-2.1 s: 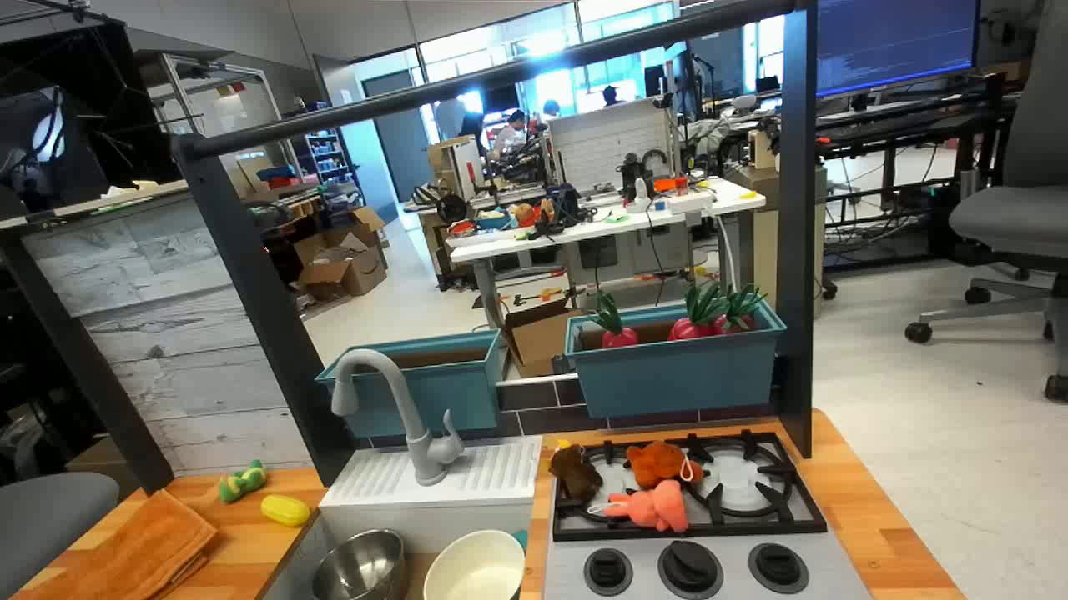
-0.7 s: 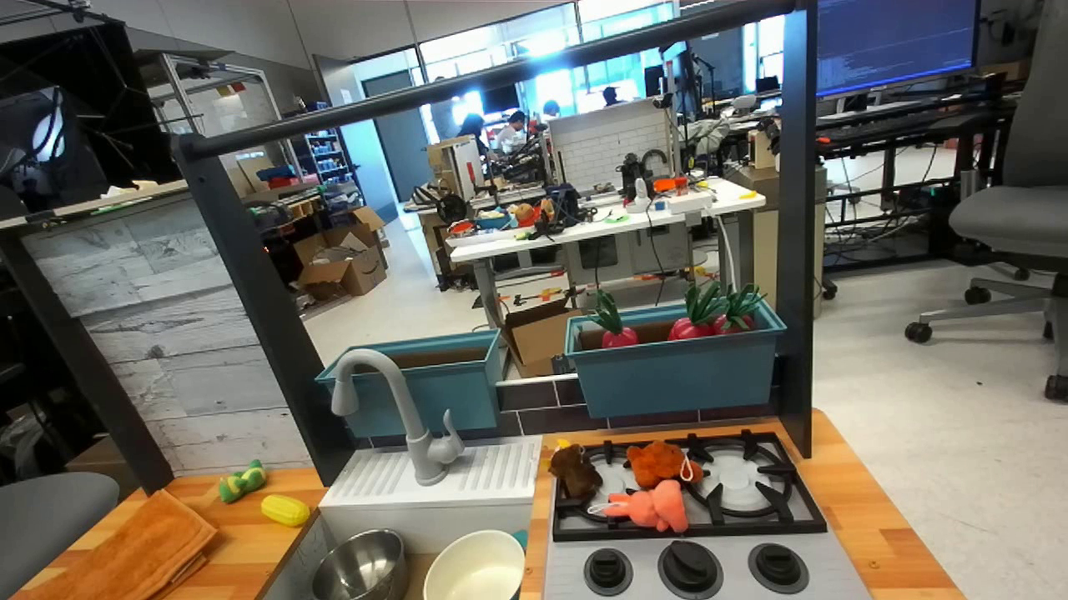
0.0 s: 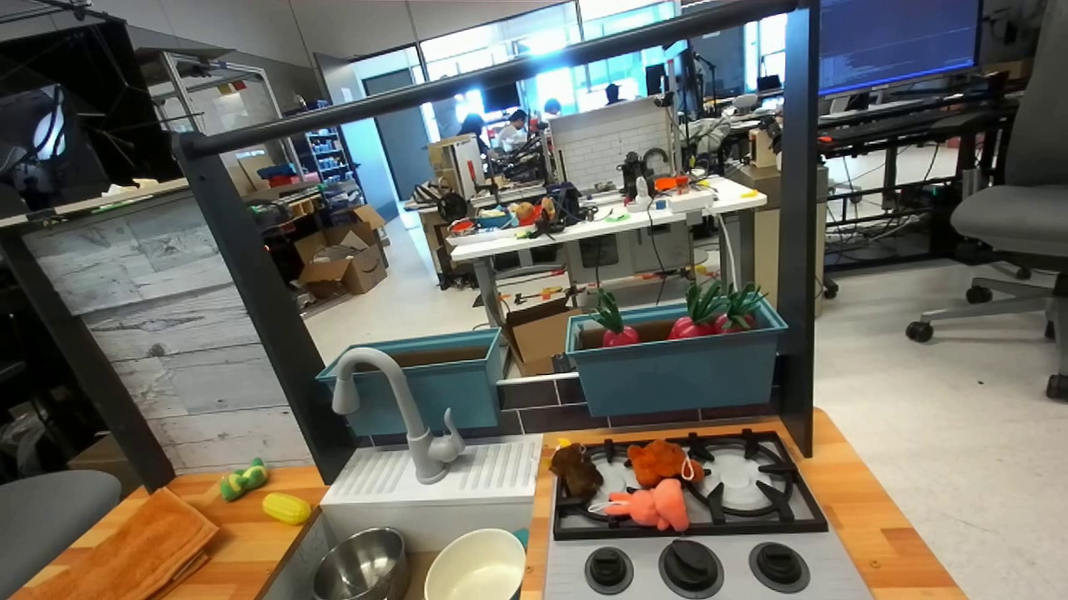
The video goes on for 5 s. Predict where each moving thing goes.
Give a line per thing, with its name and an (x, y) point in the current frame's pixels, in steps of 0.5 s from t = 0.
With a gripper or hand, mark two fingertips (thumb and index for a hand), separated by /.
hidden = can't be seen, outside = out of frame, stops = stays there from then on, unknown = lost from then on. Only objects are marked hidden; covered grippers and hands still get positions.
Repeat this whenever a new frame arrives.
human hand: outside outside outside outside outside (1016, 467)/(1035, 517) outside outside outside outside (1025, 277)/(1051, 260)
gripper: outside (38, 330)/outside (99, 310)/(13, 307) (147, 412)/(68, 394) (155, 358)/(56, 340) (169, 494)/(62, 485) (180, 556)/(70, 560) (281, 526)/(185, 547) (285, 524)/(190, 543) (290, 521)/(196, 542) (326, 431)/(256, 465)

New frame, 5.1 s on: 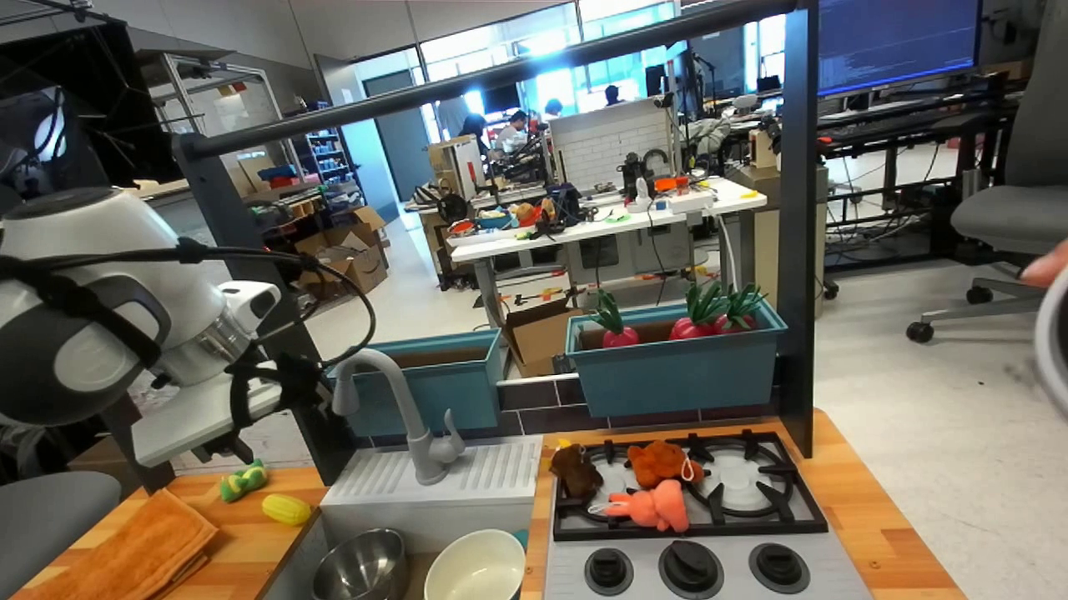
yellow toy corn: (285, 508) (285, 508) (285, 508) (285, 508) (285, 508) (285, 508) (293, 506) (305, 502) (340, 530) (408, 568) (468, 574)
human hand: (1025, 277)/(1051, 260) outside outside outside (1000, 540)/(1023, 595) outside outside outside outside outside outside
gripper: (323, 421)/(255, 457) (311, 435)/(256, 484) (276, 462)/(213, 515) (277, 460)/(213, 511) (284, 458)/(227, 506) (290, 490)/(233, 538) (293, 501)/(249, 538) (295, 499)/(274, 517) (355, 507)/(334, 525) (434, 559)/(414, 575) (490, 549)/(471, 561)

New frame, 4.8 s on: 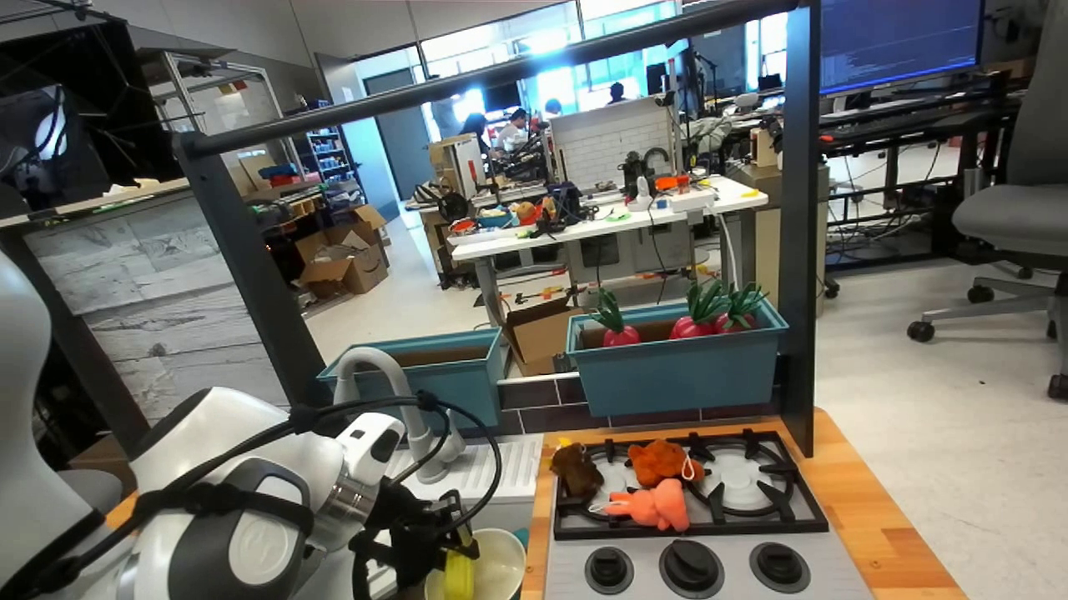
yellow toy corn: (459, 572) (483, 577) hidden hidden hidden hidden hidden (479, 582) stops
gripper: (473, 551)/(454, 564) (503, 549)/(474, 566) (509, 537)/(458, 567) (554, 519)/(498, 544) (644, 527)/(571, 528) (625, 514)/(555, 517) (676, 461)/(596, 466) (611, 449)/(543, 446) (573, 435)/(515, 433) (578, 461)/(524, 460) (577, 458)/(551, 458)

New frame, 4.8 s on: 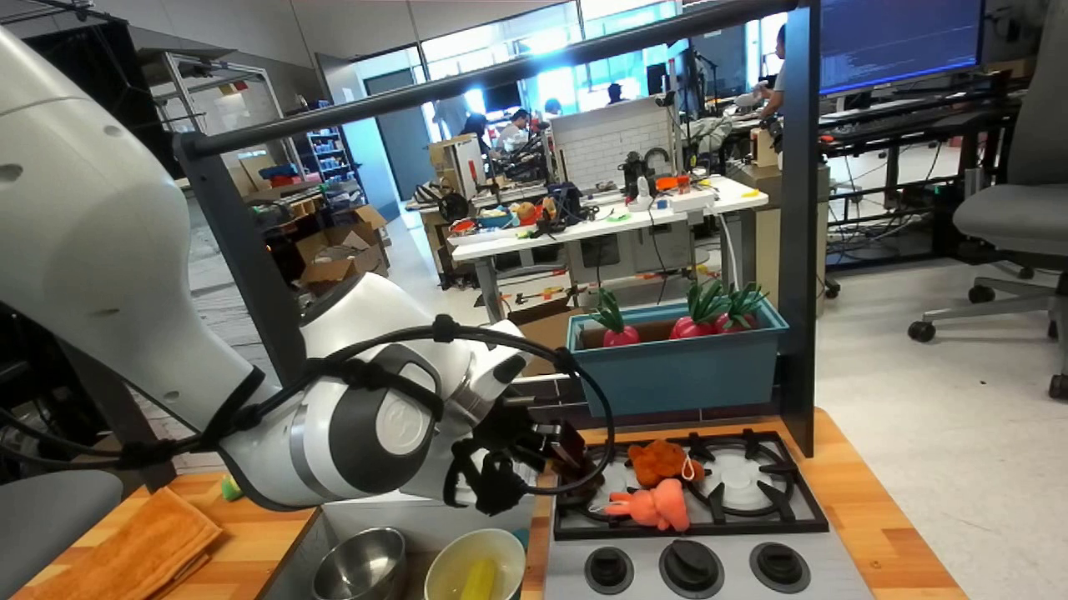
dark brown plush toy: (576, 470) (576, 470) (576, 470) (576, 470) (578, 467) (582, 461) (584, 458) (577, 459) (557, 457) (475, 463) (433, 486)
gripper: (581, 467)/(543, 466) (535, 429)/(528, 430) (495, 451)/(479, 453) (550, 465)/(511, 469) (573, 473)/(517, 478) (605, 455)/(547, 460) (613, 455)/(565, 458) (580, 463)/(562, 464) (557, 448)/(549, 449) (469, 441)/(460, 443) (420, 488)/(411, 489)

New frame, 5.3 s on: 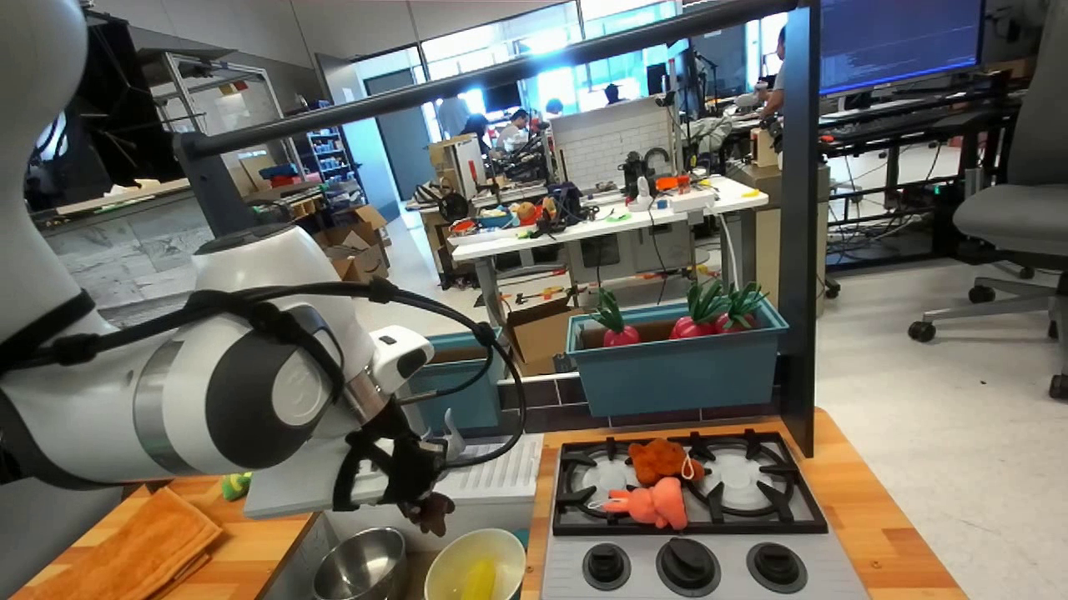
dark brown plush toy: (429, 507) (490, 565) stops
pink plush bunny: (651, 507) (651, 507) (651, 507) (651, 507) (651, 507) (646, 507) (639, 507) (641, 505) (624, 477) hidden hidden
gripper: (422, 508)/(413, 510) (435, 513)/(405, 519) (489, 487)/(425, 506) (666, 437)/(580, 463) (675, 500)/(594, 500) (678, 509)/(608, 497) (678, 508)/(629, 497) (672, 509)/(659, 506) (650, 474)/(642, 472) (548, 414)/(540, 413) (416, 455)/(408, 454)

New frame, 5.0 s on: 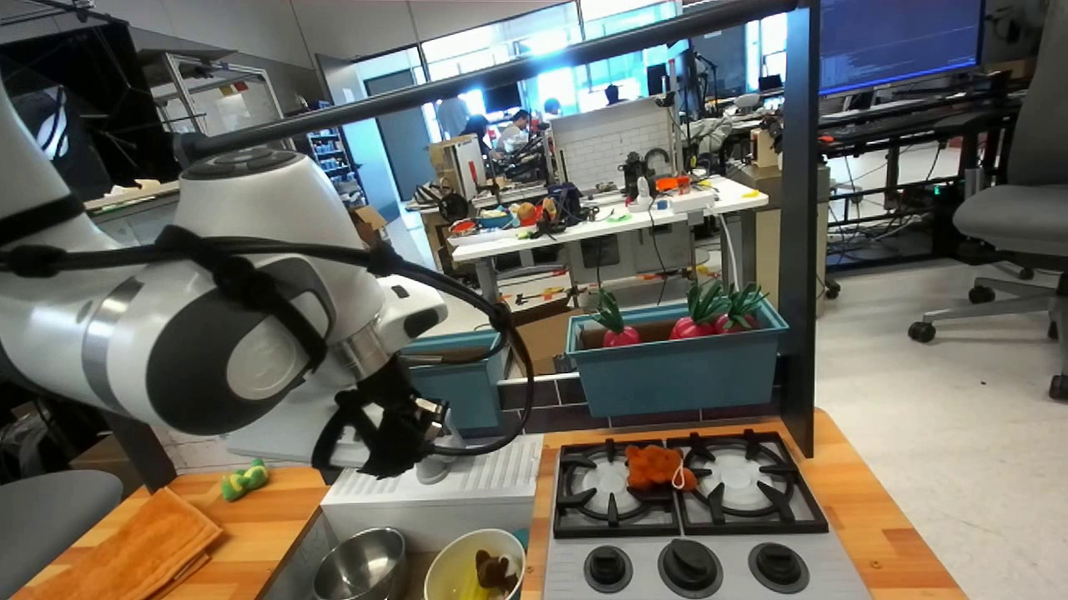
pink plush bunny: hidden hidden (312, 522) (374, 568) stops
orange plush bear: (657, 468) (657, 468) (657, 468) (657, 468) (657, 468) (657, 468) (657, 468) (657, 468) (655, 467) (640, 459) (629, 453)
gripper: (416, 455)/(408, 454) (357, 479)/(349, 479) (351, 499)/(322, 500) (379, 501)/(323, 502) (547, 468)/(475, 472) (612, 494)/(537, 487) (674, 456)/(601, 449) (708, 459)/(639, 444) (677, 459)/(618, 439) (654, 479)/(615, 463) (637, 466)/(626, 462)

